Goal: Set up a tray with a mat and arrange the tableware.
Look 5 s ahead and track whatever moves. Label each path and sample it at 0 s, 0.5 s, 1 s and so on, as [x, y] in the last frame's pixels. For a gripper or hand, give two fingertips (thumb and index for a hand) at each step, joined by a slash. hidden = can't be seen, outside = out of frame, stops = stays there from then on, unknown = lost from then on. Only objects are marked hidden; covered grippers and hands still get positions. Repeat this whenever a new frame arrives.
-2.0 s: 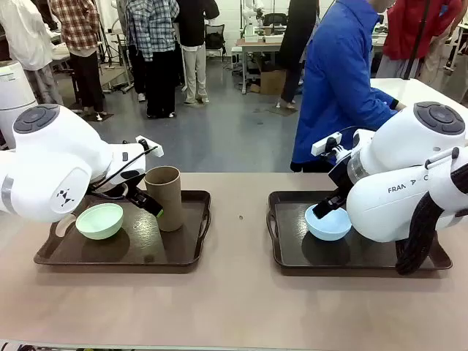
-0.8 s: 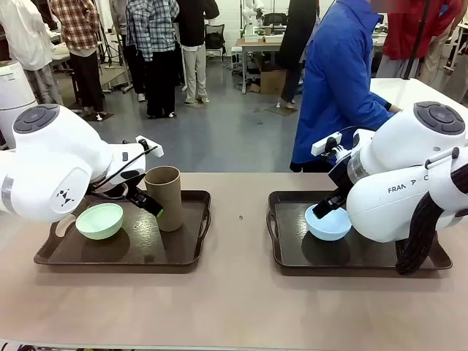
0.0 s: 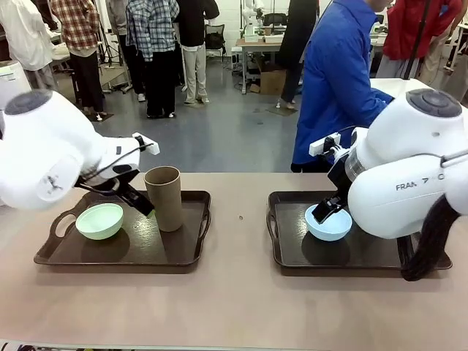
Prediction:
teal cloth mat: hidden hidden [389, 92] [380, 102] [368, 114] [345, 130] [328, 137] [331, 149] [344, 156] [347, 156] [344, 154]
hand on the left: outside outside outside outside [355, 111]/[353, 119] [331, 121]/[328, 129] [306, 126]/[302, 134] [307, 137]/[301, 146] [318, 144]/[312, 152] [320, 145]/[313, 152] [317, 140]/[310, 148]
hand on the right: outside outside [388, 82]/[396, 82] [380, 90]/[387, 92] [370, 101]/[377, 105] [352, 116]/[357, 119] [347, 125]/[353, 129] [356, 137]/[363, 142] [371, 143]/[378, 148] stops
robot's left gripper: [150, 214]/[128, 198] [99, 213]/[76, 198] [100, 216]/[77, 201] [91, 201]/[73, 194] [32, 149]/[42, 169] [17, 128]/[31, 161] [34, 134]/[41, 167] [26, 133]/[34, 166] stops
robot's right gripper: [346, 204]/[318, 220] [380, 229]/[341, 240] [379, 232]/[340, 243] [395, 216]/[355, 220] outside outside outside outside stops

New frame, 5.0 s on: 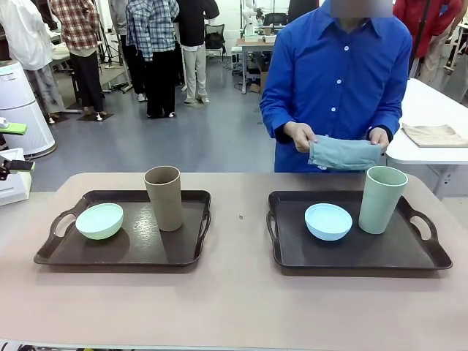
teal cloth mat: [344, 154] [338, 151] [338, 149] [339, 146] [334, 143] [321, 139] [329, 139] [331, 139] [327, 145] [325, 150] [336, 146]
hand on the left: [317, 140]/[310, 148] [310, 139]/[304, 148] [309, 137]/[304, 146] [312, 132]/[307, 140] [316, 122]/[312, 129] [321, 110]/[318, 115] [331, 109]/[331, 114] [335, 108]/[337, 114] [330, 110]/[331, 116] [312, 109]/[311, 117] [295, 115]/[292, 123]
hand on the right: [374, 142]/[381, 148] [366, 139]/[374, 144] [364, 136]/[373, 141] [364, 135]/[373, 141] [358, 136]/[363, 143] [344, 135]/[341, 145] [338, 113]/[342, 124] [339, 107]/[345, 117] [332, 109]/[341, 117] [351, 116]/[362, 124] [380, 120]/[390, 128]
robot's left gripper: [26, 133]/[34, 166] [26, 133]/[34, 166] [33, 121]/[34, 148] [86, 121]/[69, 123] [168, 127]/[139, 117] [183, 121]/[151, 111] [203, 109]/[171, 103] [267, 115]/[231, 109] [292, 152]/[255, 143] [300, 153]/[263, 145] [300, 162]/[265, 156]
robot's right gripper: outside outside outside outside outside outside outside/[462, 160] [453, 131]/[461, 154] [421, 149]/[438, 170] [419, 150]/[436, 171] [411, 160]/[430, 181]

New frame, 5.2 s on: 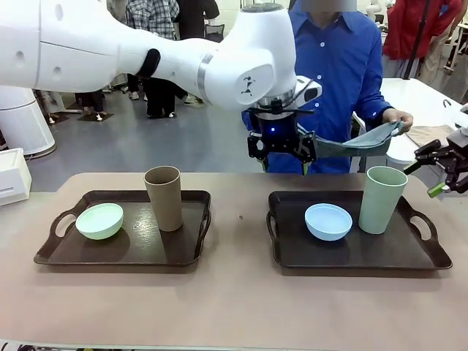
light blue bowl: [328, 222] [328, 222] [328, 222] [328, 222] [328, 222] [328, 222] [328, 222] [328, 219] [327, 211] [327, 191] [328, 161]
light green cup: [381, 199] [381, 199] [377, 197] [376, 197] [373, 197] [370, 195] [368, 195] [370, 192] [377, 186] [395, 166] [420, 137]
teal cloth mat: [344, 143] [347, 141] [331, 152] [325, 129] [327, 122] [329, 126] [329, 128] [331, 129] [335, 128] [337, 136] [339, 149]
hand on the left: [289, 119]/[286, 127] [296, 115]/[293, 122] [301, 128]/[300, 135] [320, 85]/[318, 90] [333, 74]/[329, 78] [334, 79]/[334, 82] [331, 84]/[336, 82] [315, 87]/[317, 87] [282, 87]/[281, 91] [272, 98]/[269, 104] [276, 117]/[273, 123]
hand on the right: [392, 121]/[401, 128] [401, 124]/[406, 129] [359, 143]/[363, 150] [344, 121]/[347, 127] [341, 88]/[341, 94] [339, 79]/[335, 86] [338, 82]/[334, 88] [354, 85]/[350, 91] [386, 86]/[380, 93] [401, 98]/[396, 105] [405, 116]/[404, 123]
robot's left gripper: [303, 171]/[268, 168] [312, 186]/[276, 184] [317, 198]/[281, 196] [326, 198]/[292, 196] [323, 209]/[289, 206] [310, 220]/[286, 217] [315, 218]/[298, 217] [308, 216]/[303, 216] [305, 213]/[304, 213] [307, 179]/[306, 179] [305, 138]/[304, 138]
robot's right gripper: [407, 173]/[429, 193] [394, 181]/[416, 199] [375, 183]/[395, 200] [371, 186]/[392, 203] [361, 193]/[382, 210] [356, 197]/[371, 210] [359, 202]/[365, 207] [360, 204]/[362, 205] [363, 193]/[379, 207] [377, 164]/[395, 181] [417, 121]/[438, 143]

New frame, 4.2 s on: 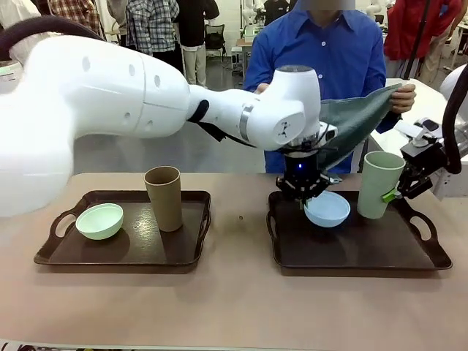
light blue bowl: [327, 208] [328, 179] [329, 149] [329, 137] [329, 138] [329, 138] [329, 138] [329, 138] [329, 139] [328, 146] [325, 158]
light green cup: [380, 184] [405, 154] [430, 125] [440, 114] [439, 115] [439, 115] [439, 115] [439, 115] [439, 115] [438, 116] [431, 127]
teal cloth mat: [336, 128] [338, 141] [339, 155] [349, 182] [360, 214] [359, 232] [358, 244] [357, 240] [359, 243] stops
hand on the left: [269, 87]/[266, 93] [273, 106]/[270, 112] [278, 124]/[275, 131] [281, 161]/[279, 168] [280, 201]/[279, 208] [269, 199]/[267, 209] [263, 195]/[258, 205] [271, 182]/[263, 184] [272, 169]/[268, 174] [290, 156]/[287, 162] [296, 150]/[293, 155]
hand on the right: [399, 87]/[392, 94] [403, 105]/[399, 112] [406, 123]/[407, 130] [432, 161]/[434, 167] [458, 201]/[463, 205] [430, 198]/[441, 204] [404, 193]/[419, 199] [389, 179]/[399, 181] [385, 163]/[387, 168] [361, 150]/[364, 157] [343, 144]/[347, 151]
robot's left gripper: [305, 208]/[304, 208] [308, 156]/[306, 156] [303, 134]/[302, 134] [303, 138]/[302, 138] [303, 138]/[302, 138] [303, 138]/[302, 138] [303, 138]/[302, 138] [303, 138]/[302, 138] [303, 138]/[302, 138] [303, 138]/[302, 138] [301, 161]/[299, 162]
robot's right gripper: [366, 186]/[383, 201] [391, 146]/[410, 165] [425, 113]/[446, 136] [421, 118]/[442, 140] [422, 117]/[443, 139] [422, 117]/[443, 139] [422, 117]/[443, 139] [422, 117]/[443, 139] [422, 117]/[443, 139] [422, 117]/[443, 139] [412, 129]/[433, 150]

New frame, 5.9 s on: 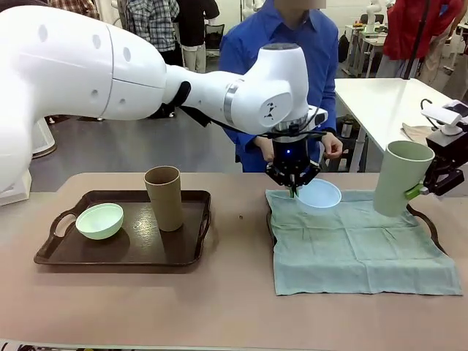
light blue bowl: [317, 197] [319, 201] [320, 206] [319, 210] stops
light green cup: [401, 178] [397, 186] [394, 192] [392, 195] stops
beige cloth mat: [435, 136] [435, 136] [435, 136] [435, 136] [435, 136] [435, 136] [421, 131] [404, 125] [387, 118] [370, 122] [317, 130]
hand on the left: [273, 155]/[270, 161] [324, 143]/[320, 150] [363, 133]/[360, 140] [394, 128]/[390, 133] [419, 133]/[416, 139] [445, 138]/[442, 144] [432, 131]/[431, 138] [411, 120]/[410, 128] [389, 110]/[389, 118] [363, 112]/[362, 119] [302, 117]/[297, 124]
hand on the right: [328, 151]/[330, 156] [351, 135]/[356, 139] [369, 120]/[372, 124] [384, 111]/[382, 115] [400, 116]/[402, 118] [416, 120]/[422, 121] [406, 116]/[413, 117] [390, 108]/[398, 112] [374, 101]/[383, 106] [365, 105]/[372, 110] [329, 115]/[335, 121]
robot's left gripper: [296, 195]/[295, 195] [299, 199]/[298, 199] [300, 207]/[298, 207] [311, 207]/[286, 207] [309, 208]/[290, 207] [312, 199]/[280, 198] [297, 179]/[265, 176] [269, 146]/[236, 138] [236, 113]/[202, 101] stops
robot's right gripper: [384, 179]/[406, 196] [382, 187]/[402, 205] [377, 193]/[395, 211] [377, 193]/[398, 214] [389, 190]/[404, 209] [407, 188]/[421, 204] [449, 187]/[456, 196] outside outside outside outside

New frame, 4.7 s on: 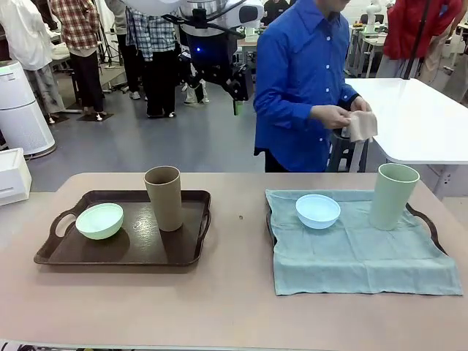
beige cloth mat: [363, 126] [286, 133] [225, 128] [195, 129] [181, 135] [159, 140] [144, 143] [150, 140] [149, 138] [143, 143] [143, 144]
hand on the left: [352, 114]/[350, 121] [269, 119]/[263, 127] [214, 110]/[208, 113] [191, 109]/[185, 111] [175, 115]/[170, 116] [147, 120]/[139, 121] [128, 123]/[117, 125] [129, 122]/[118, 125] [124, 120]/[113, 123] [116, 124]/[106, 128] [115, 126]/[105, 130]
hand on the right: [362, 110]/[368, 113] [307, 119]/[313, 126] [245, 122]/[247, 130] [209, 124]/[210, 133] [196, 132]/[197, 142] [177, 136]/[181, 146] [165, 135]/[171, 144] [174, 131]/[181, 138] [174, 129]/[182, 136] [170, 132]/[177, 140] [170, 132]/[177, 140]
robot's left gripper: [236, 112]/[202, 101] [235, 112]/[201, 100] [237, 111]/[202, 101] [185, 99]/[155, 106] [109, 94]/[87, 118] [49, 101]/[44, 136] [45, 112]/[46, 150] [47, 113]/[47, 151] [31, 105]/[33, 147] outside outside

